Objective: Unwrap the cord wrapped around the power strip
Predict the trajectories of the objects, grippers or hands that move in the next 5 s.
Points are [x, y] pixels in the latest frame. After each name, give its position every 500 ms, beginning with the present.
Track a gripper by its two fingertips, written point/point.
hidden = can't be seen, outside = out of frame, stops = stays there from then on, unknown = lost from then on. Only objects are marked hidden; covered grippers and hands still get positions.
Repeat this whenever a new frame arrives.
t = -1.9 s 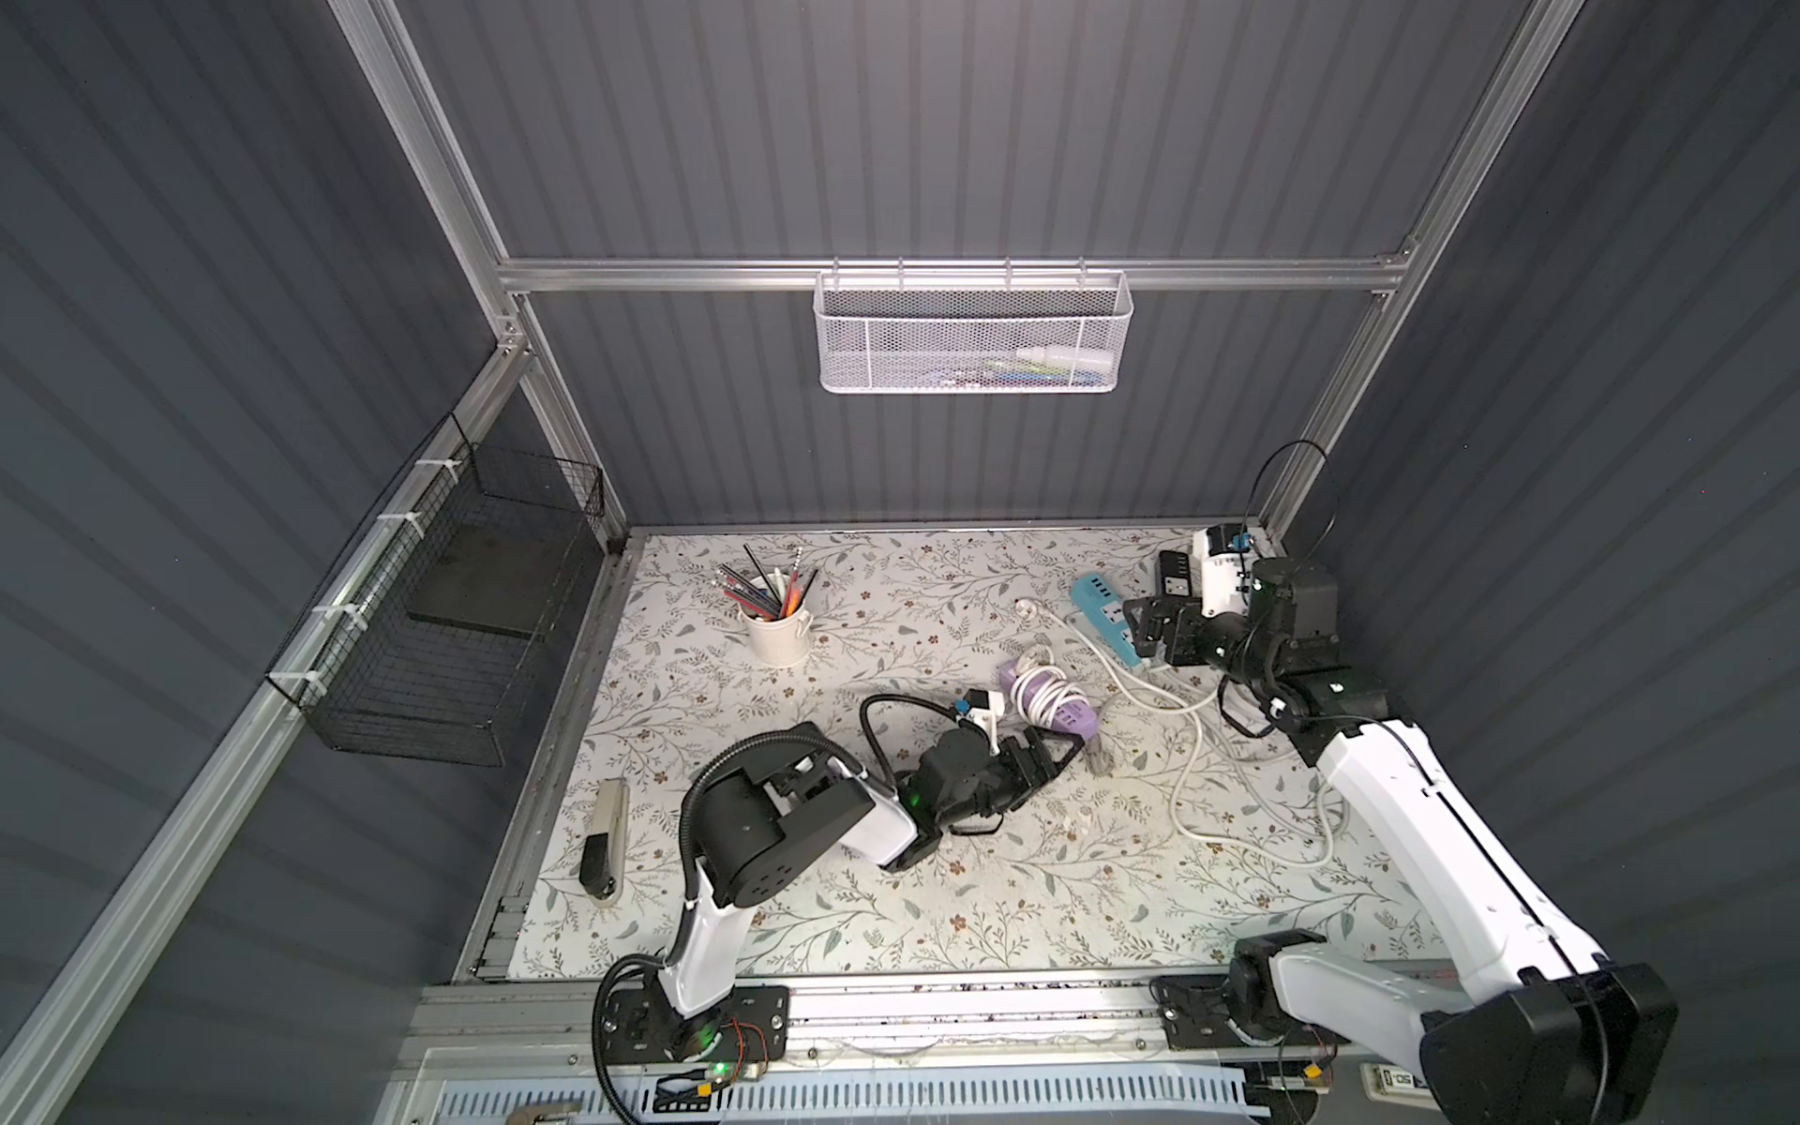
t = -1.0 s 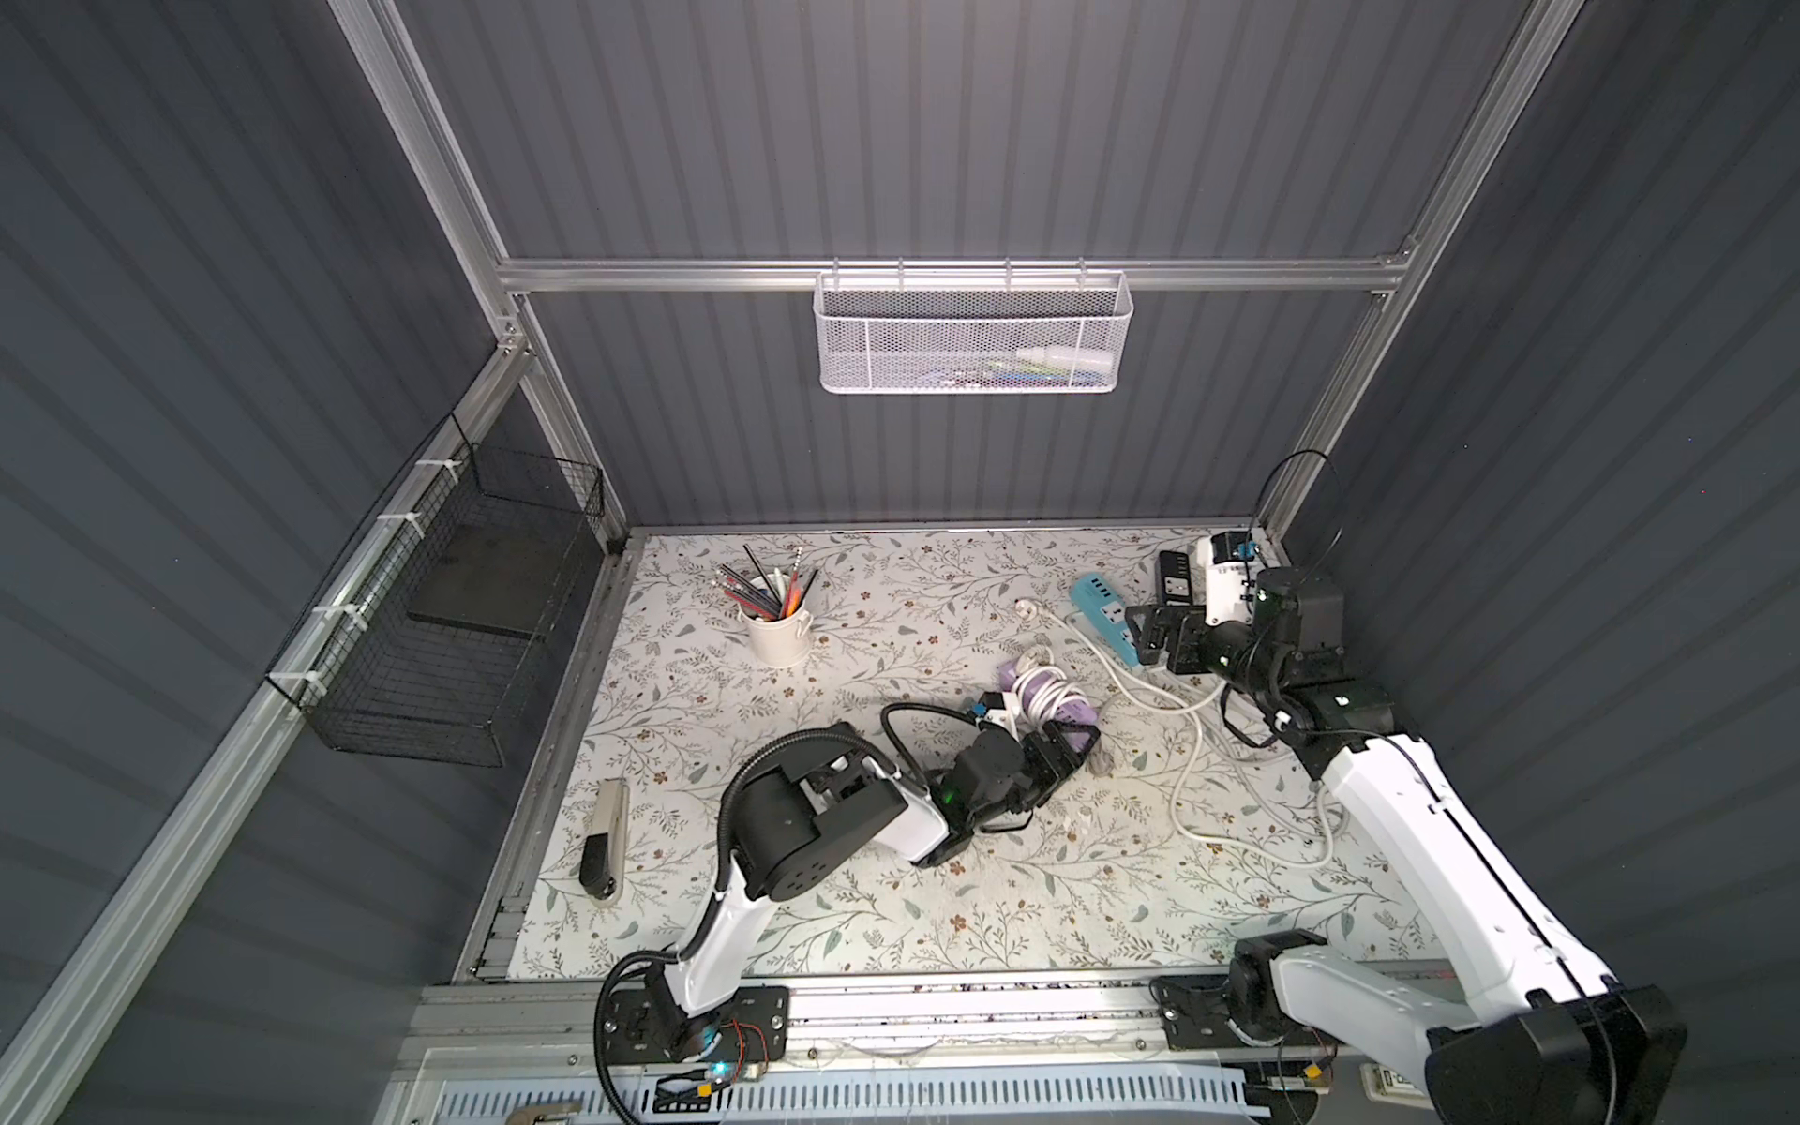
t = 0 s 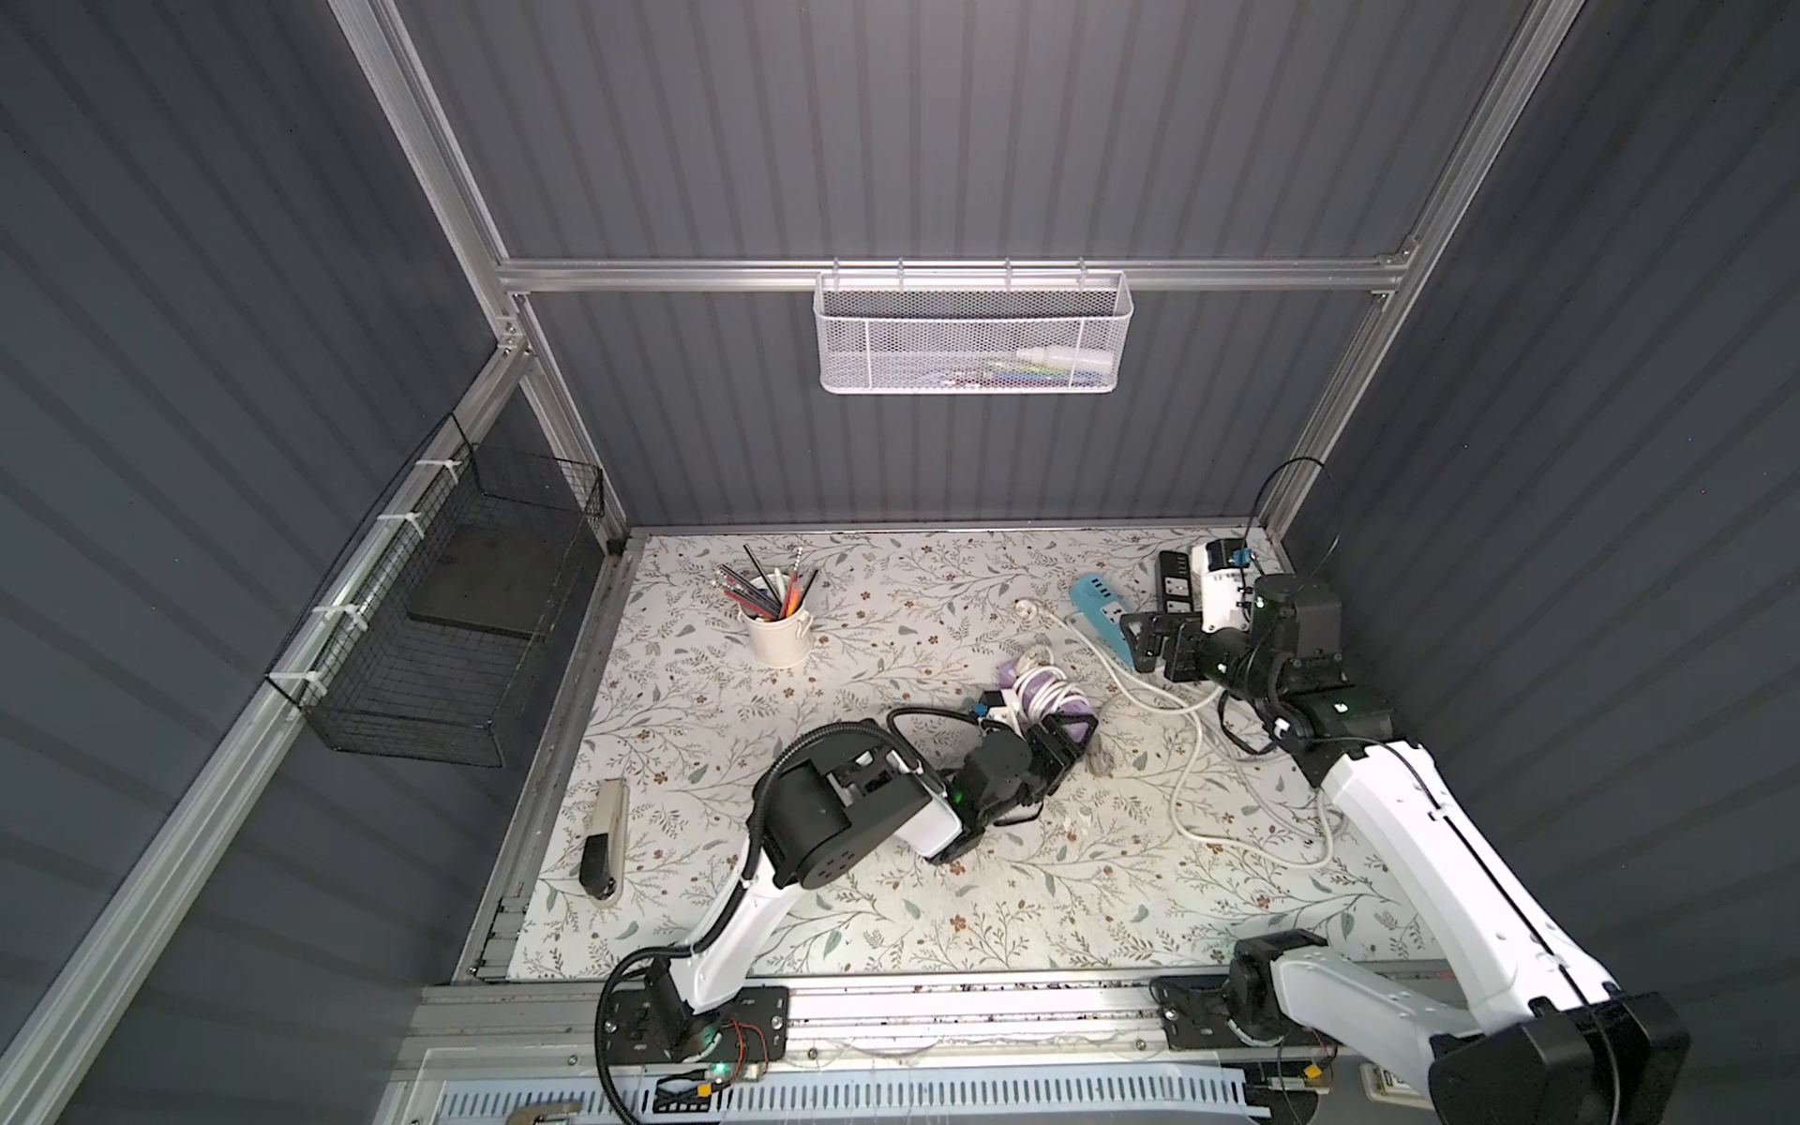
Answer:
purple power strip: [1046, 700] [1047, 693] [1048, 685] [1049, 678] [1040, 655] [1030, 633] [1018, 607] [998, 577] [983, 569] [990, 585] [992, 587]
white cord with plug: [1046, 695] [1047, 687] [1048, 680] [1049, 672] [1042, 652] [1035, 631] [1024, 607] [1003, 578] [986, 572] [993, 588] [995, 590]
robot's left gripper: [1076, 747]/[1095, 721] [1070, 736]/[1086, 712] [1071, 729]/[1083, 710] [1064, 716]/[1071, 704] [1047, 712]/[1057, 700] [1016, 731]/[1035, 726] [987, 640]/[1008, 646] [966, 602]/[983, 615] [932, 597]/[945, 612] [941, 615]/[954, 631] [945, 615]/[958, 631]
robot's right gripper: [1122, 619]/[1188, 615] [1116, 625]/[1182, 621] [1115, 628]/[1179, 624] [1113, 631]/[1178, 626] [1109, 633]/[1173, 628] [1087, 642]/[1149, 630] [1067, 628]/[1127, 611] [1073, 617]/[1134, 593] [1071, 629]/[1134, 592] [1047, 648]/[1103, 603] [1042, 625]/[1081, 593]

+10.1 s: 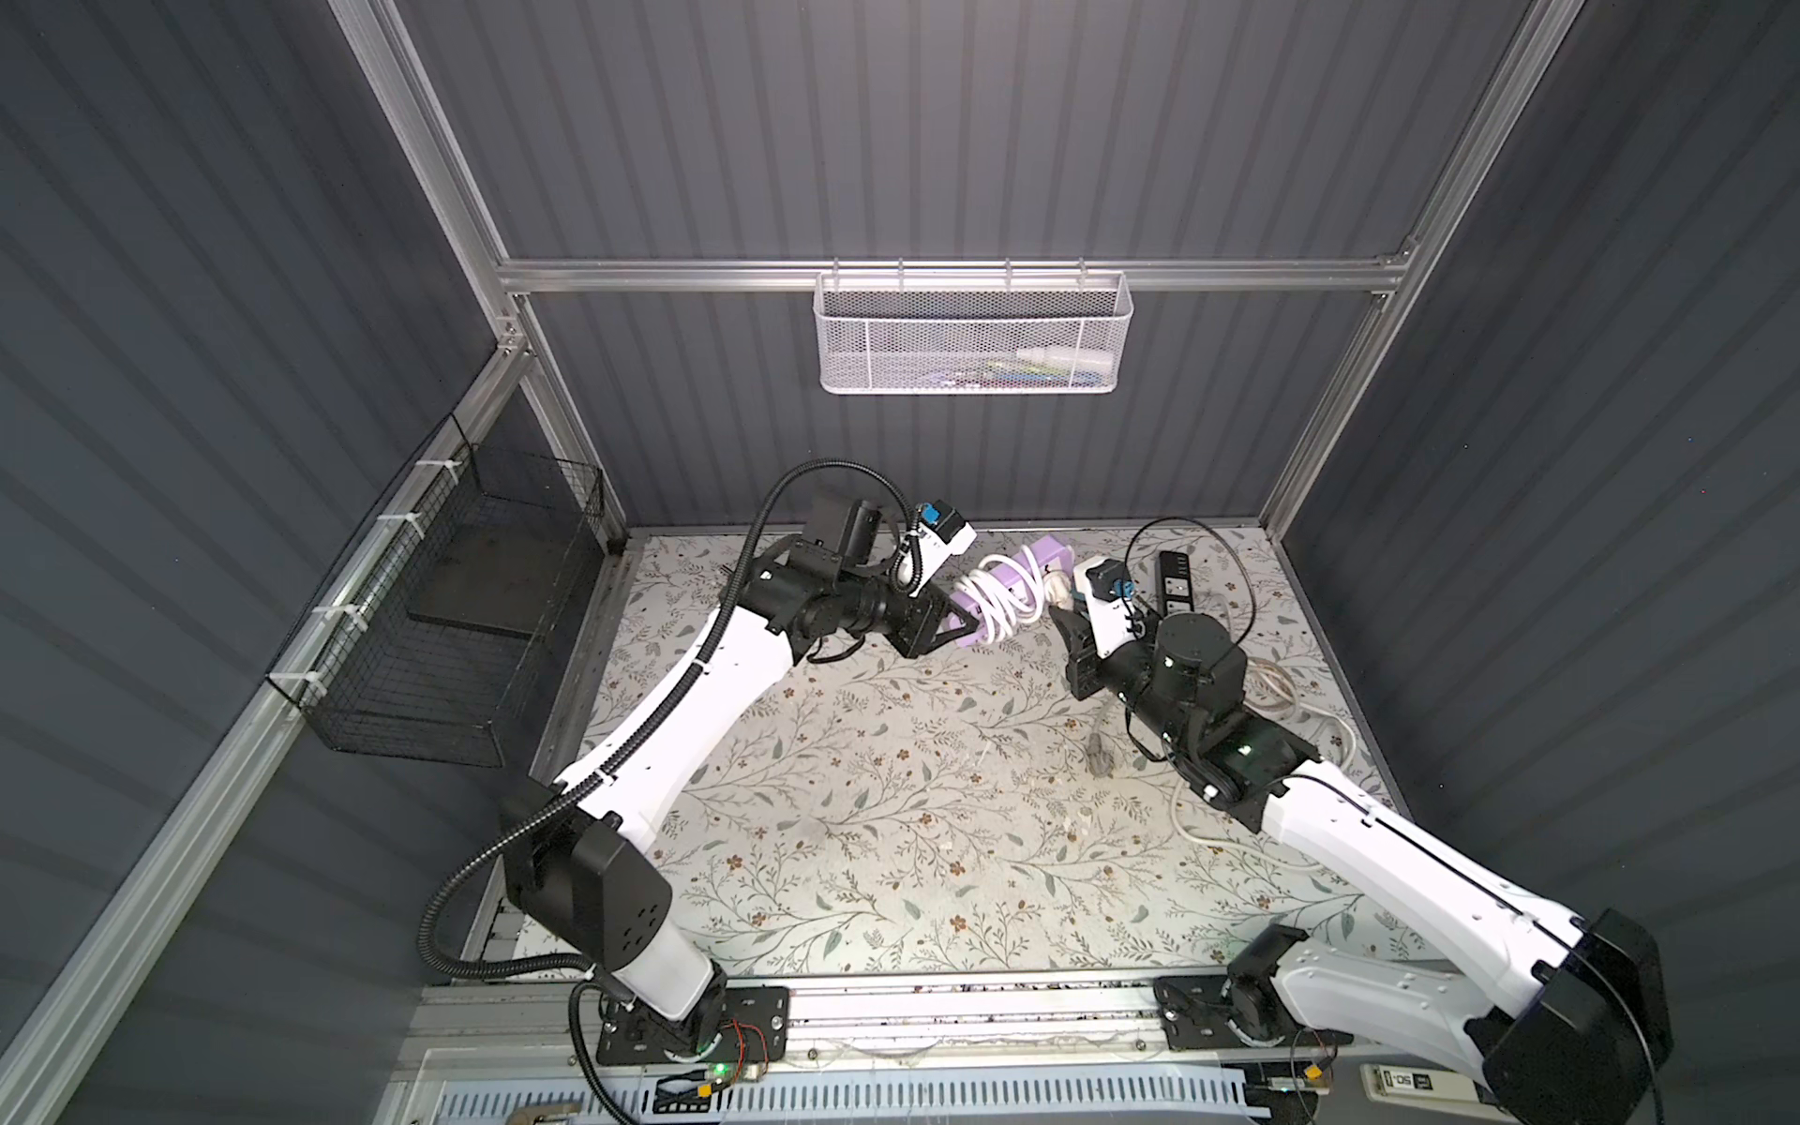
purple power strip: [1007, 591] [1029, 582] [1006, 577] [1017, 574] [1021, 580] [1013, 577] [1004, 572] [1006, 589] [1018, 631] [993, 617] [951, 536]
white cord with plug: [1010, 593] [1032, 585] [1002, 587] [1016, 588] [1028, 581] [1027, 584] [1025, 590] [1028, 595] [1044, 595] [1066, 577] [1048, 584]
robot's left gripper: [957, 609]/[972, 622] [974, 602]/[989, 616] [956, 596]/[972, 609] [969, 591]/[984, 605] [971, 605]/[985, 617] [964, 606]/[979, 619] [950, 593]/[967, 606] [967, 598]/[982, 610] [969, 670]/[983, 682] [952, 640]/[969, 650] [917, 568]/[938, 577]
robot's right gripper: [1048, 605]/[1058, 600] [1081, 601]/[1089, 595] [1022, 623]/[1030, 616] [1084, 612]/[1092, 607] [1089, 588]/[1094, 588] [1135, 492]/[1140, 491] [1163, 613]/[1168, 612] [1120, 631]/[1124, 634] [1150, 497]/[1155, 497] [1280, 498]/[1286, 499] [1258, 640]/[1263, 645]

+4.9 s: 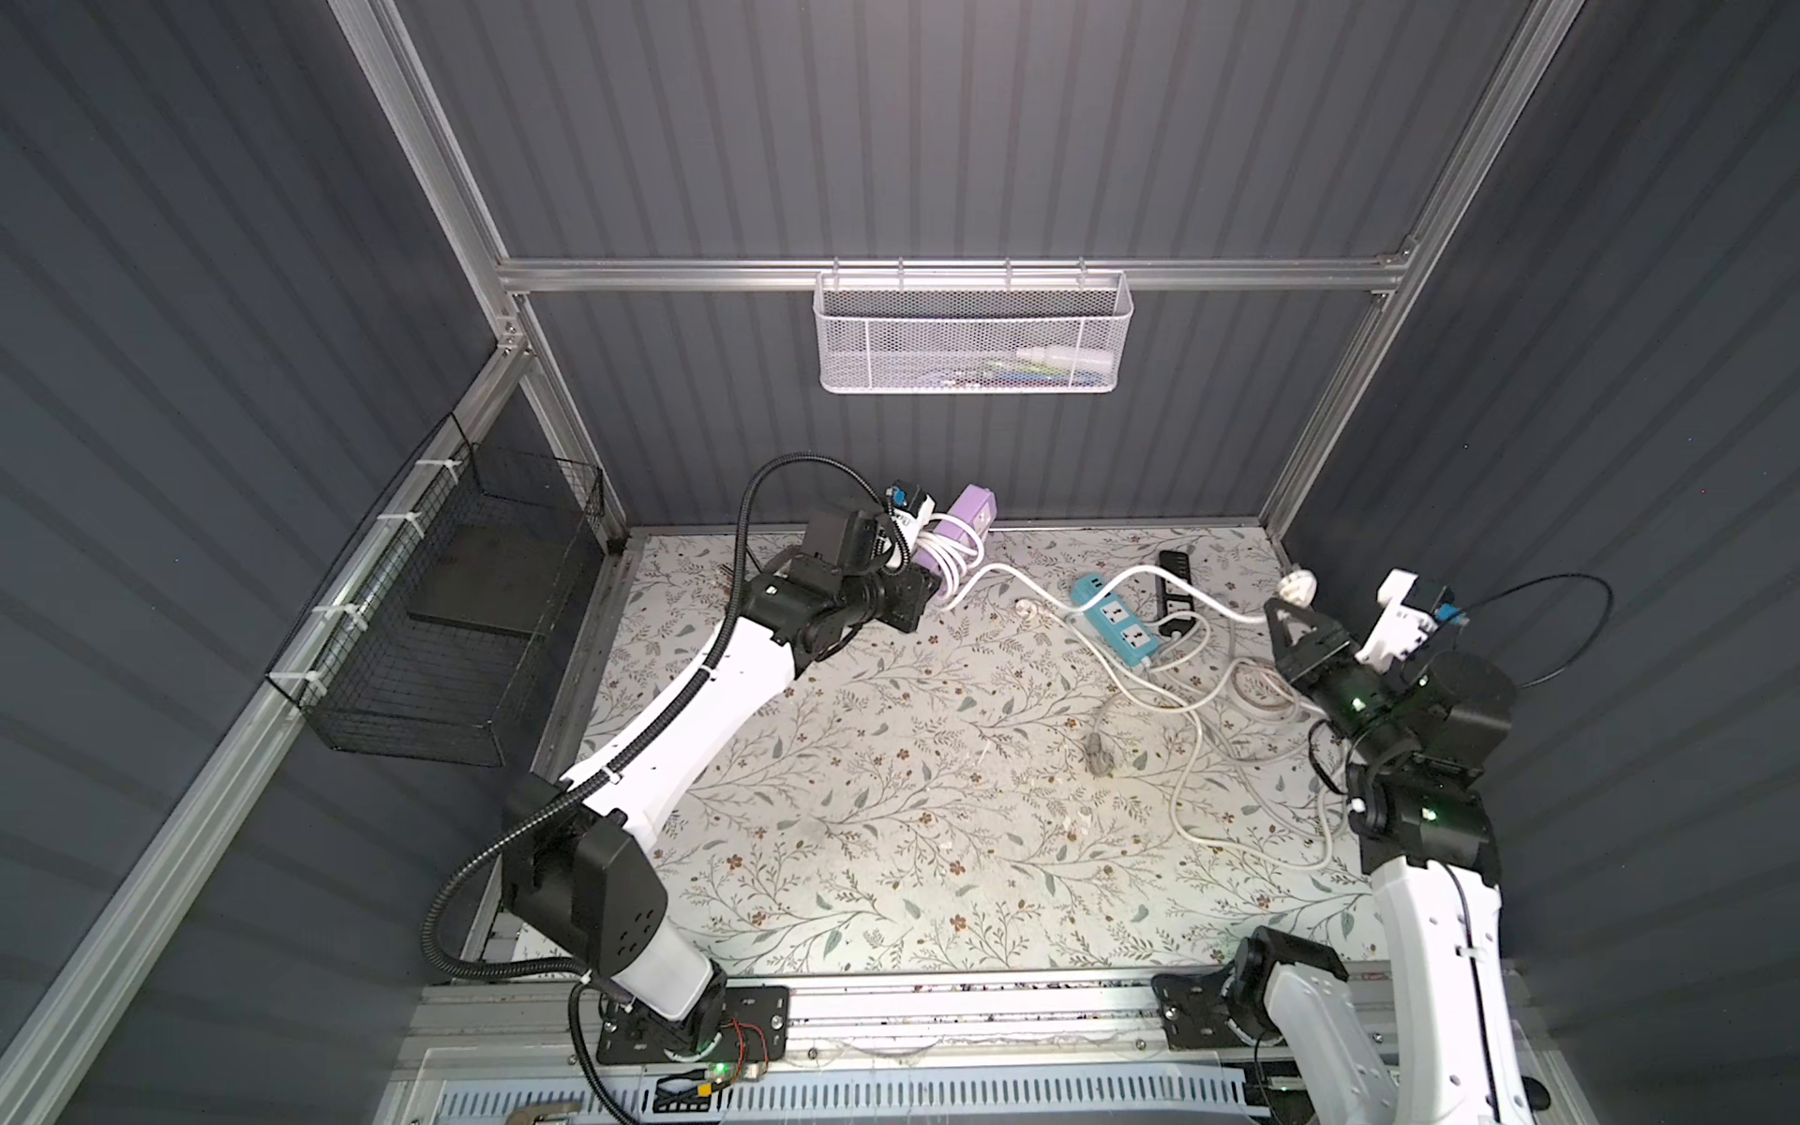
purple power strip: [951, 543] [955, 521] [986, 526] [1034, 550] [1043, 560] [1039, 557] [1039, 561] [1043, 562] [1047, 556] [1061, 561] [1068, 572]
white cord with plug: [1055, 579] [1040, 598] [1059, 610] [1083, 623] [1086, 627] [1080, 624] [1075, 620] [1074, 617] [1074, 614] [1093, 608] [1118, 601]
robot's left gripper: [918, 575]/[939, 584] [918, 552]/[940, 562] [945, 561]/[964, 572] [987, 579]/[1002, 593] [998, 592]/[1013, 606] [992, 582]/[1008, 595] [993, 592]/[1010, 603] [1001, 592]/[1017, 602] [995, 580]/[1011, 590] [1010, 591]/[1023, 601] [1015, 600]/[1028, 610]
robot's right gripper: [1270, 606]/[1275, 610] [1222, 732]/[1226, 738] [1220, 744]/[1224, 752] [1221, 737]/[1231, 762] [1209, 679]/[1241, 718] [1066, 663]/[1113, 641] [1024, 621]/[1078, 583] [1007, 594]/[1038, 572] [1035, 593]/[1037, 592] [1085, 544]/[1087, 543] [1130, 497]/[1132, 497]

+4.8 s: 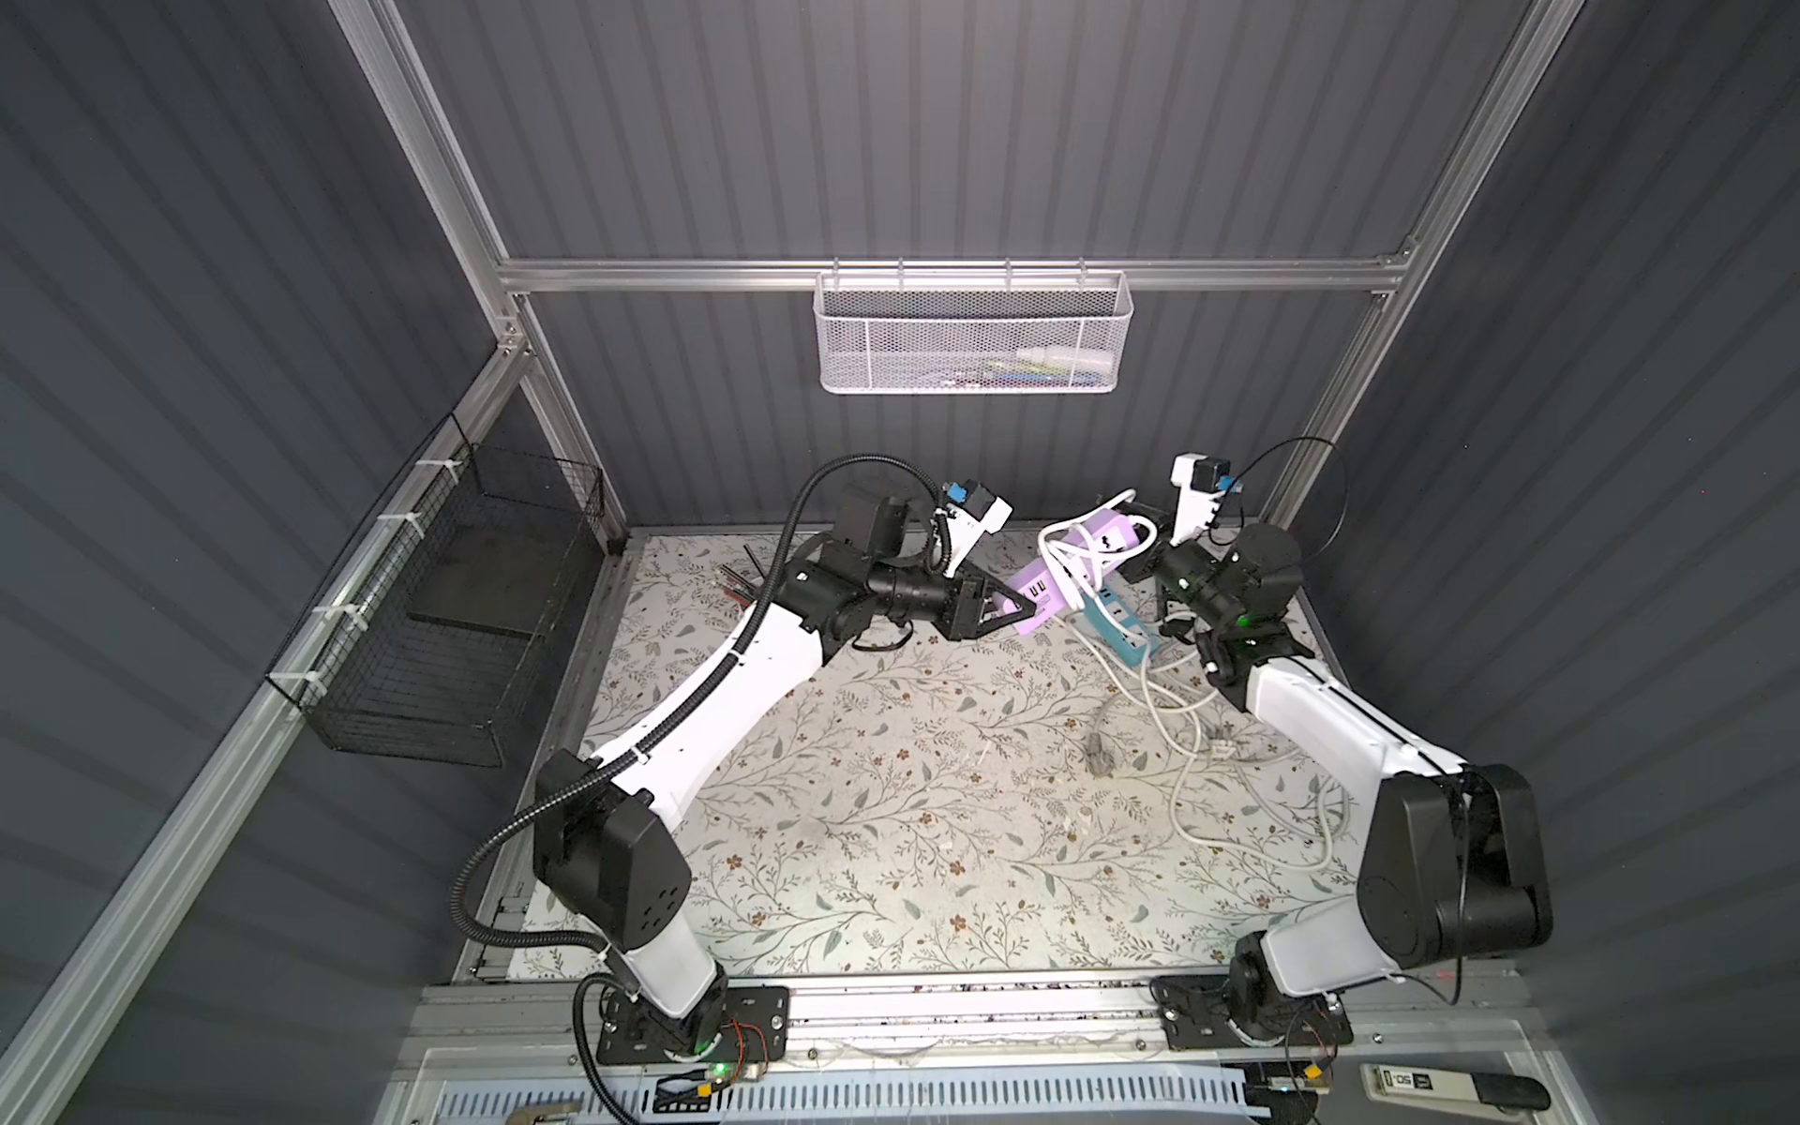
purple power strip: [1074, 568] [1055, 577] [1019, 546] [1074, 560] [1080, 606] [1011, 554] [985, 522] [997, 525] [1010, 532] [1016, 538] [1025, 531]
white cord with plug: [1114, 602] [1124, 599] [1103, 604] [1115, 601] [1135, 596] [1136, 596] [1112, 609] [1107, 635] [1107, 647] stops
robot's left gripper: [1018, 599]/[1031, 609] [1005, 604]/[1019, 613] [976, 573]/[993, 582] [1026, 593]/[1038, 604] [1025, 632]/[1039, 640] [969, 582]/[988, 591] [940, 561]/[961, 571] [955, 563]/[975, 572] [969, 572]/[987, 582] [976, 570]/[994, 580] [984, 566]/[1001, 571]
robot's right gripper: [1106, 500]/[1108, 499] [1169, 512]/[1170, 511] [1157, 607]/[1159, 607] [1123, 594]/[1125, 595] [1194, 481]/[1195, 481] [1240, 590]/[1242, 591] [1206, 696]/[1207, 698] [1159, 719]/[1160, 721] [1132, 712]/[1154, 732] [1124, 628]/[1165, 642] [1043, 608]/[1068, 590]

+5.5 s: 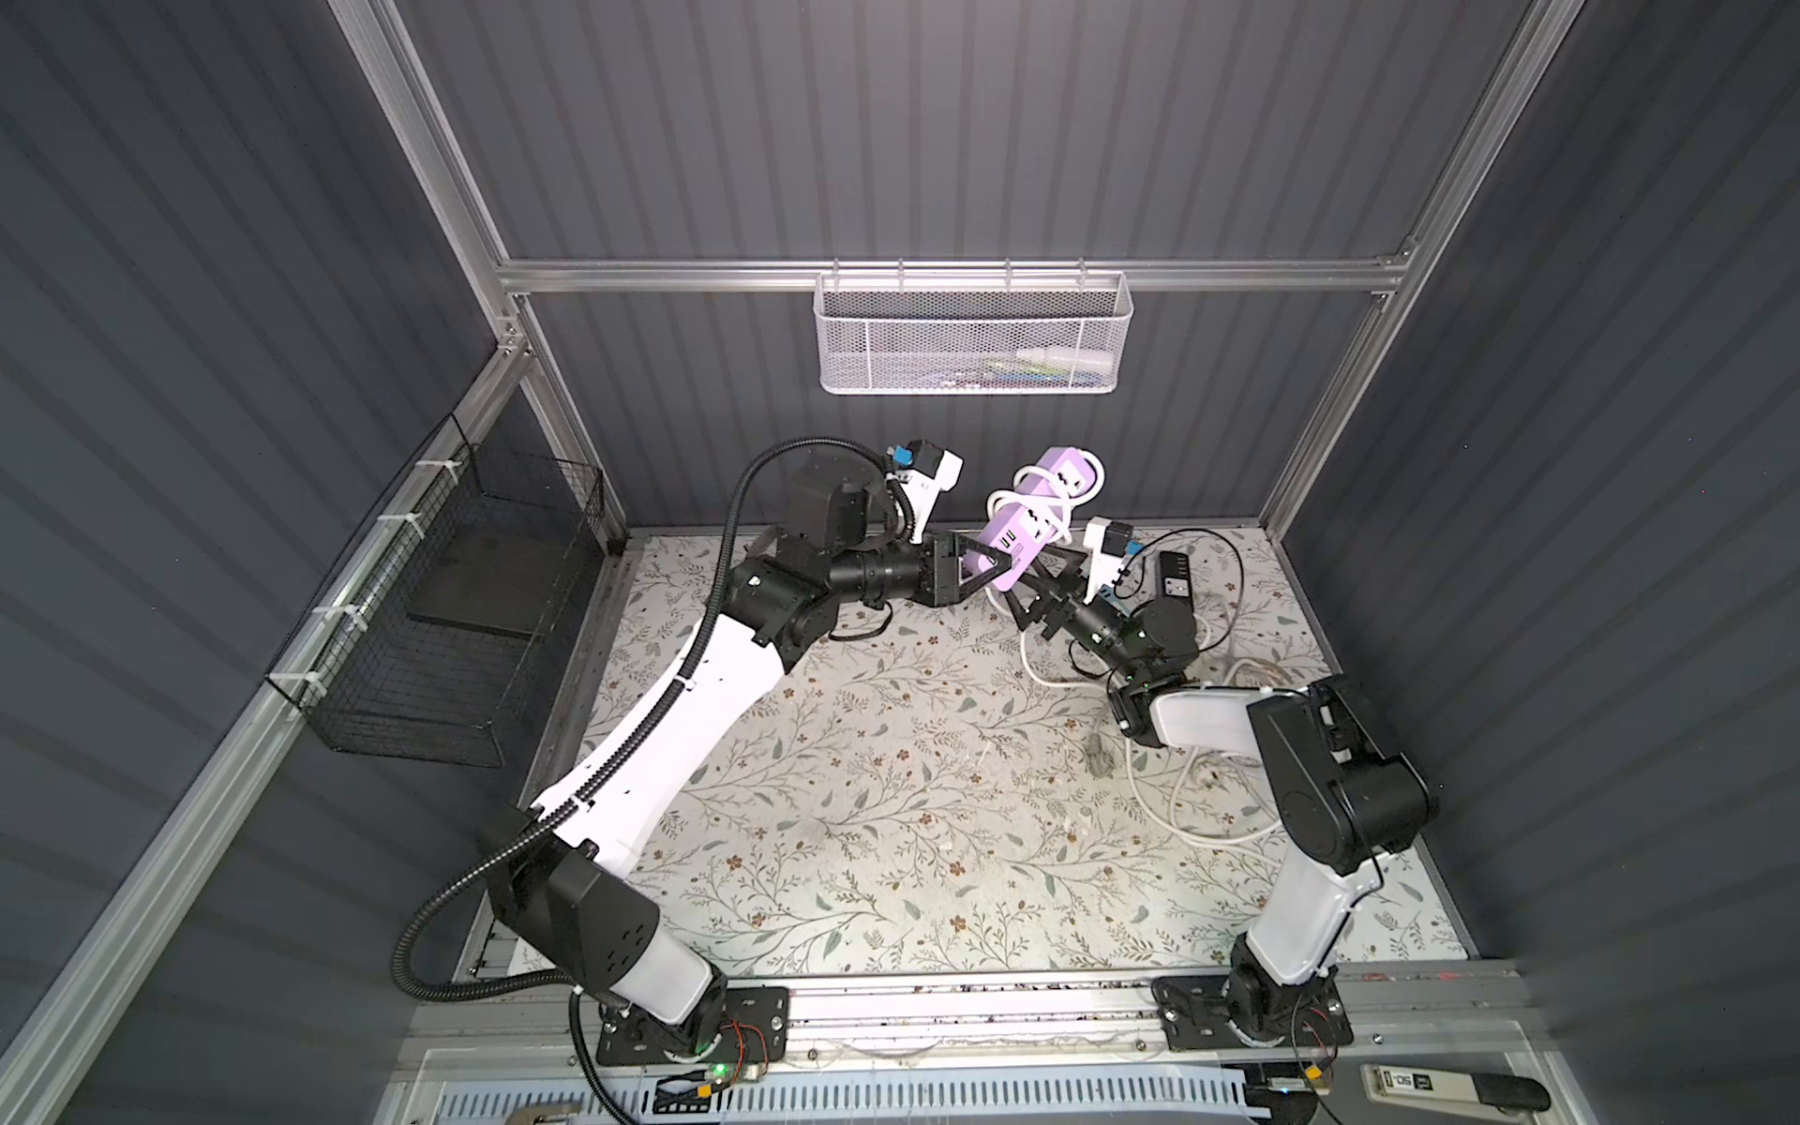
purple power strip: [1035, 517] [1040, 522] [1043, 532] [1040, 551] [998, 546] [952, 508] [951, 496] [989, 509] [1028, 543] [1055, 573] [1056, 570]
white cord with plug: [1097, 641] [1097, 641] [1101, 646] [1133, 624] [1146, 625] [1123, 639] [1104, 649] [1104, 656] [1120, 674] [1133, 696] [1132, 698]
robot's left gripper: [994, 560]/[1011, 563] [1000, 568]/[1015, 569] [997, 571]/[1013, 574] [995, 594]/[1011, 596] [958, 580]/[976, 583] [909, 534]/[930, 538] [915, 525]/[936, 531] [947, 543]/[964, 551] [996, 579]/[1009, 592] stops
robot's right gripper: [996, 570]/[1023, 543] [994, 536]/[1003, 527] [1020, 546]/[1021, 545] [1091, 506]/[1092, 505] [1154, 546]/[1155, 545] [1182, 614]/[1184, 614] [1183, 714]/[1184, 715] [1165, 750]/[1167, 751] [1155, 750]/[1165, 767] [1156, 696]/[1183, 717] [1111, 647]/[1162, 641]

